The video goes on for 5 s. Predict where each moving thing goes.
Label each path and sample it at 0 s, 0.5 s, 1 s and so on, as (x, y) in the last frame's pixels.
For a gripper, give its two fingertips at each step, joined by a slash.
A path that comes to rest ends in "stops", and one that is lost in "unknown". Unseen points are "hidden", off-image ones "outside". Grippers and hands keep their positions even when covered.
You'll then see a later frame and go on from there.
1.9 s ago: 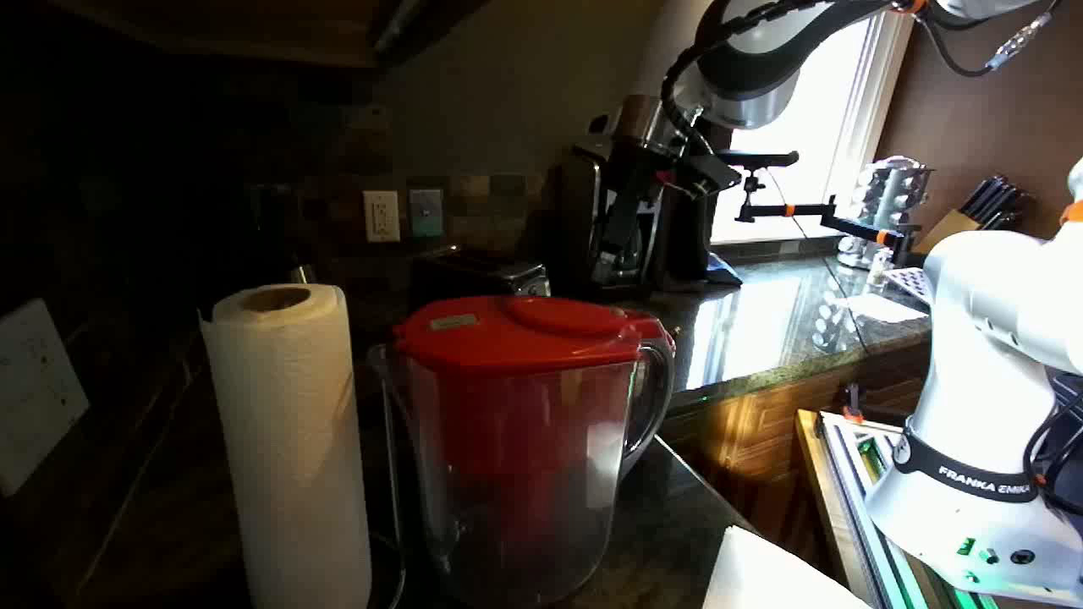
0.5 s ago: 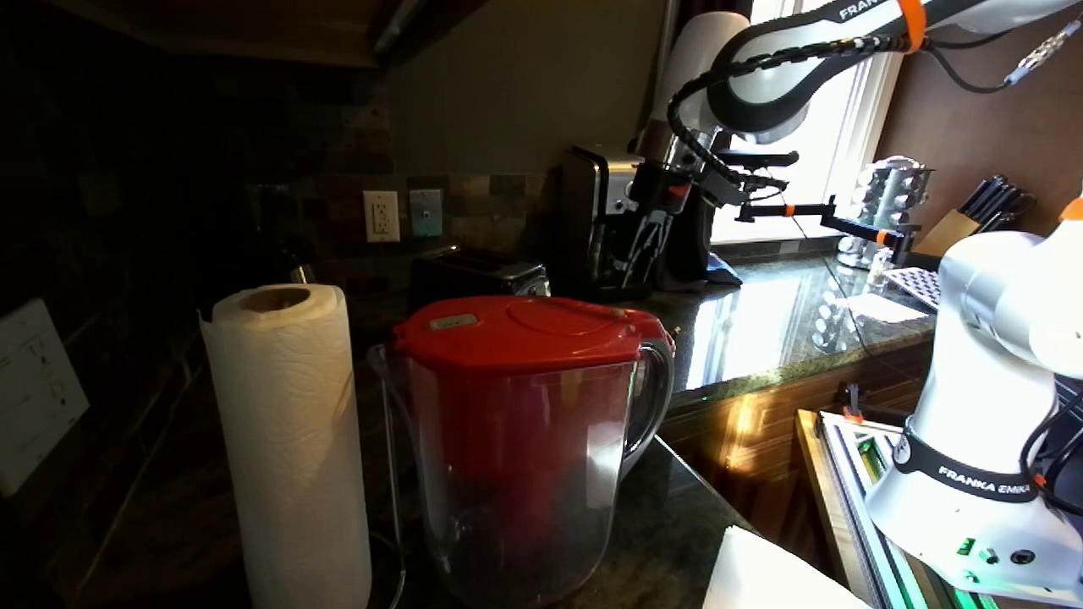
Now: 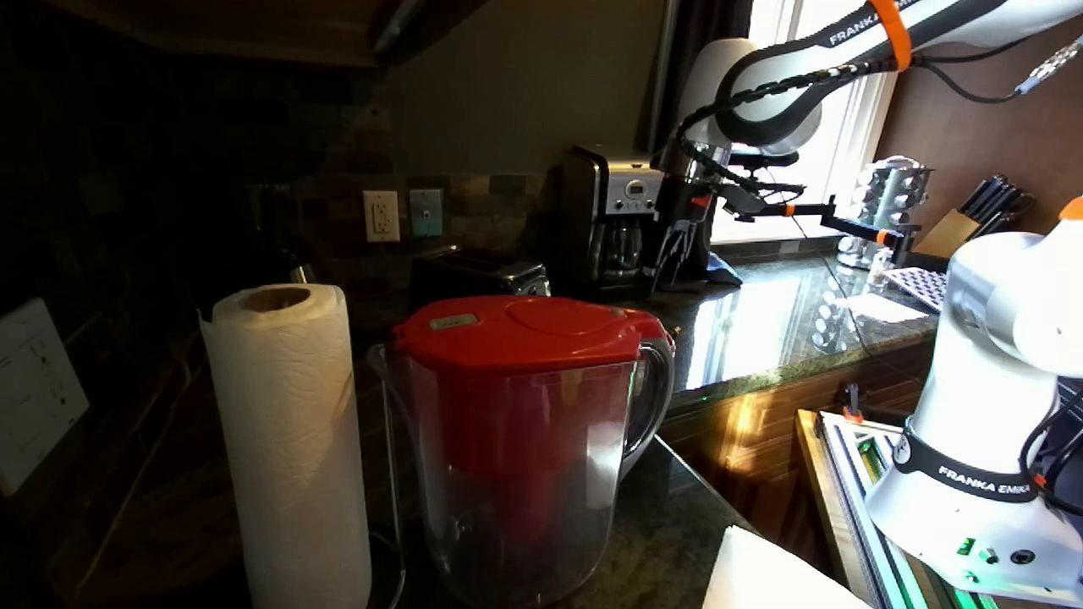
gripper: (665, 282)/(647, 289) (673, 300)/(660, 308) (667, 311)/(651, 319) (654, 320)/(637, 326) (647, 322)/(629, 327) (647, 322)/(627, 326) (641, 325)/(630, 327) (638, 321)/(631, 323) (638, 319)/(629, 321) (646, 312)/(626, 318) (643, 323)/(630, 327)

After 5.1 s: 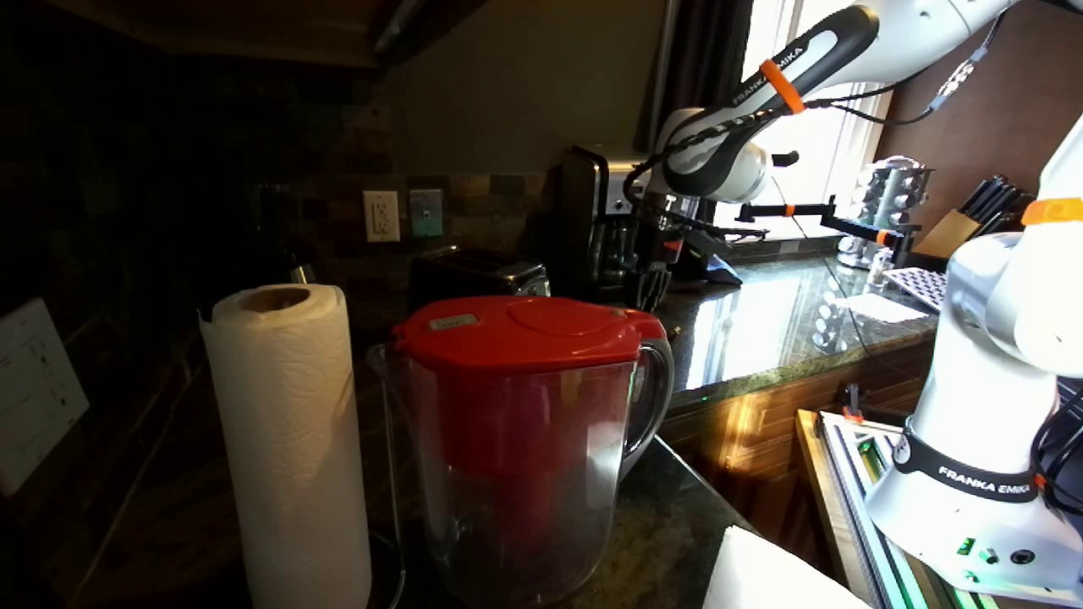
red plastic lid: (613, 328) (613, 328) (613, 328) (613, 328) (617, 324) (623, 307) (633, 286) (632, 285) (635, 304) (635, 320) (635, 330)
gripper: (642, 324)/(631, 328) (638, 327)/(634, 329) (637, 325)/(632, 327) (636, 323)/(631, 324) (636, 315)/(632, 315) (642, 294)/(638, 294) (661, 273)/(656, 272) (664, 273)/(658, 272) (670, 292)/(663, 292) (669, 307)/(662, 307) (670, 316)/(663, 317)

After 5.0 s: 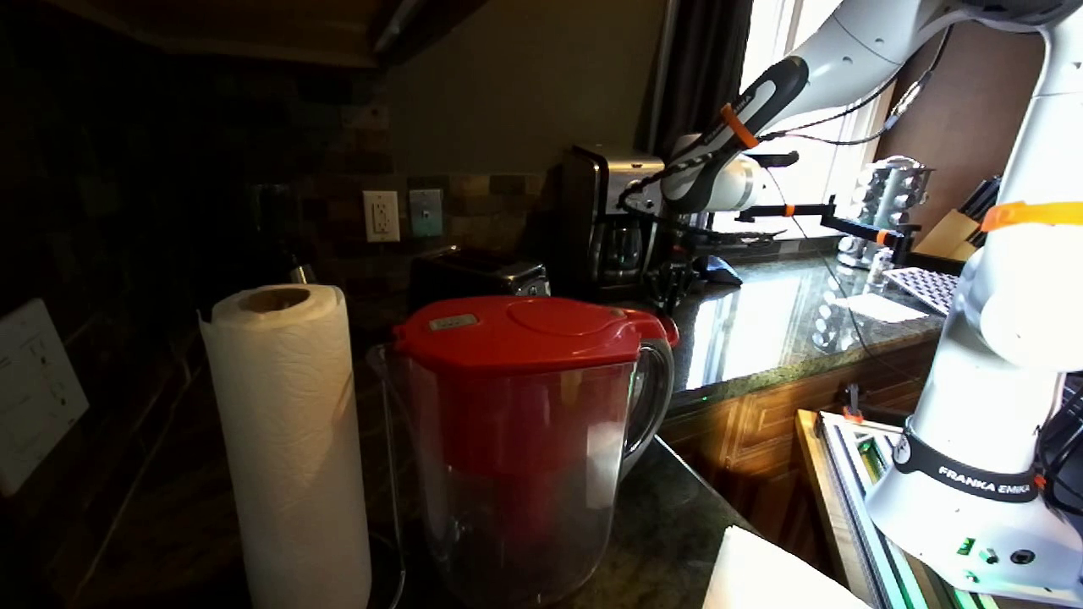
gripper: (670, 316)/(663, 317) (677, 311)/(659, 316) (670, 285)/(642, 293) (654, 267)/(630, 276) (650, 284)/(624, 295) (639, 311)/(611, 325) (631, 333)/(604, 350) (631, 346)/(606, 364) (629, 353)/(608, 373) (627, 353)/(606, 375) (626, 360)/(605, 383)

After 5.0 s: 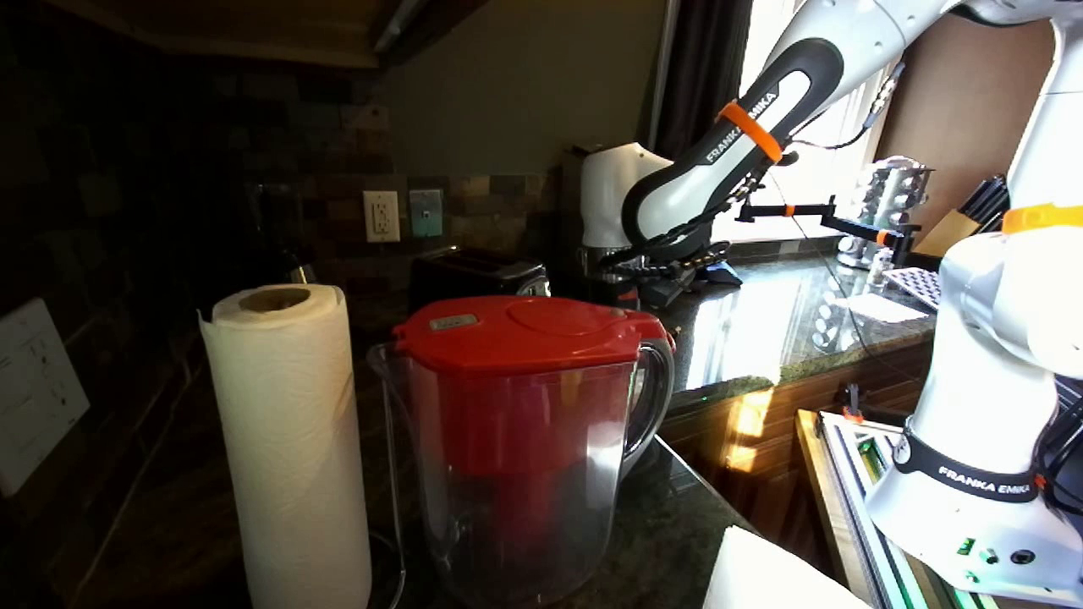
clear plastic bag of food: hidden hidden hidden hidden hidden hidden hidden (583, 252) (574, 256) (573, 276) (572, 296)
gripper: (626, 360)/(605, 383) (626, 372)/(608, 389) (613, 374)/(609, 378) (609, 371)/(607, 372) (601, 348)/(599, 349) (596, 314)/(594, 315) (594, 266)/(593, 266) (590, 238)/(588, 239) (578, 248)/(576, 248) (565, 265)/(564, 265) (575, 289)/(573, 289)

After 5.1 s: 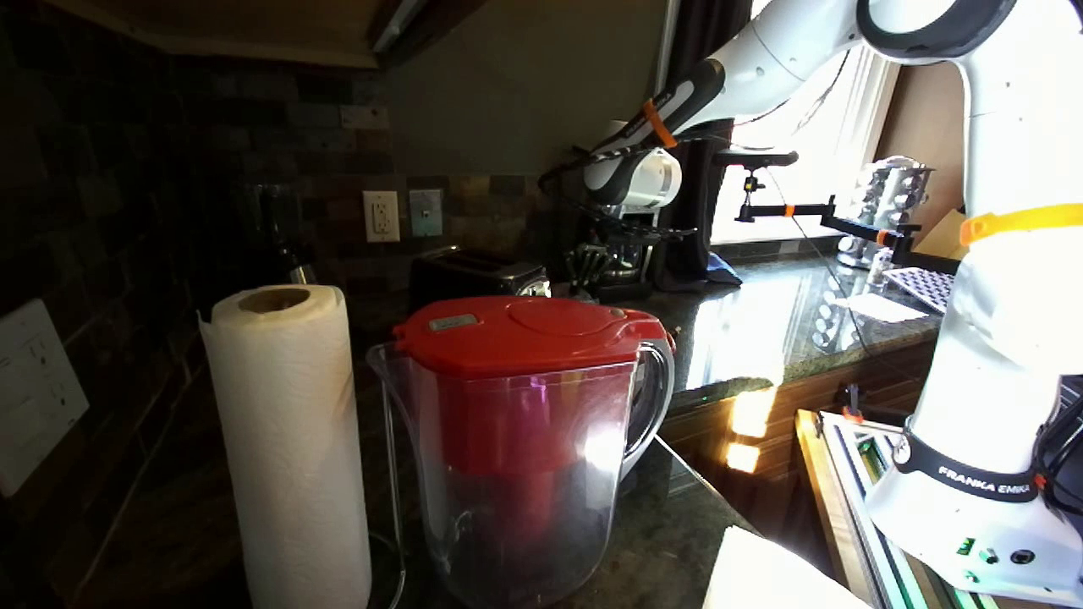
gripper: (578, 293)/(576, 294) (579, 302)/(575, 302) (590, 286)/(566, 284) (617, 283)/(586, 279) (647, 285)/(623, 286) (662, 290)/(643, 298) (670, 298)/(652, 309) (678, 307)/(659, 319) (680, 313)/(660, 325) (679, 318)/(658, 328) (673, 320)/(651, 329)

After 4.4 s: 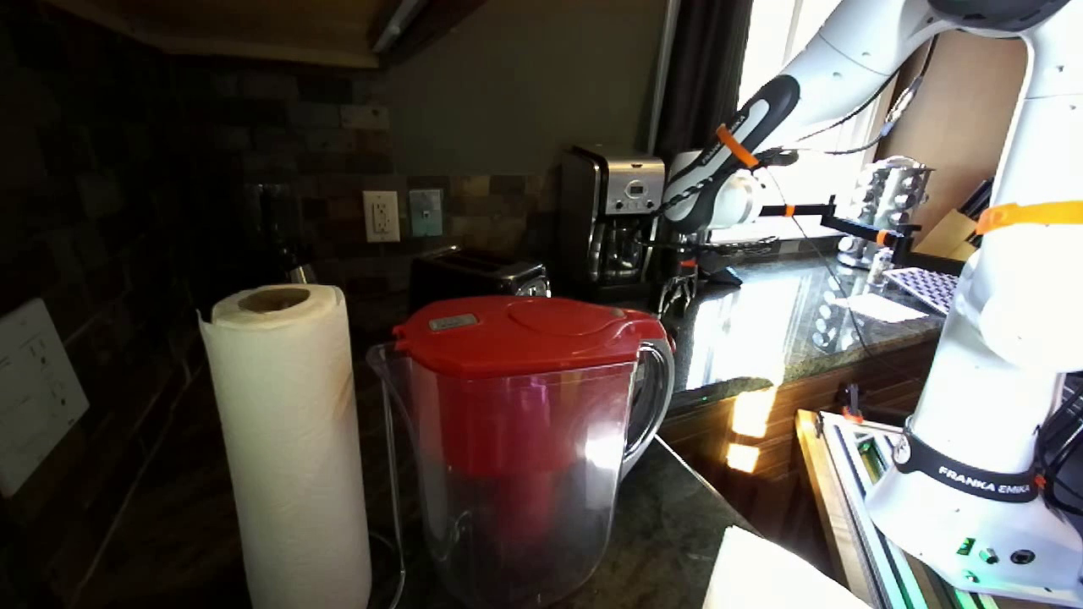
red plastic lid: (630, 333) (630, 333) (630, 333) (630, 333) (630, 333) (630, 333) (631, 332) (641, 325) (652, 316) (648, 305) (640, 301)
gripper: (679, 318)/(659, 328) (674, 320)/(653, 329) (667, 322)/(645, 329) (656, 326)/(645, 330) (649, 327)/(646, 327) (647, 327)/(645, 328) (643, 317)/(641, 317) (649, 311)/(647, 312) (659, 299)/(657, 300) (658, 286)/(657, 286) (646, 278)/(645, 279)

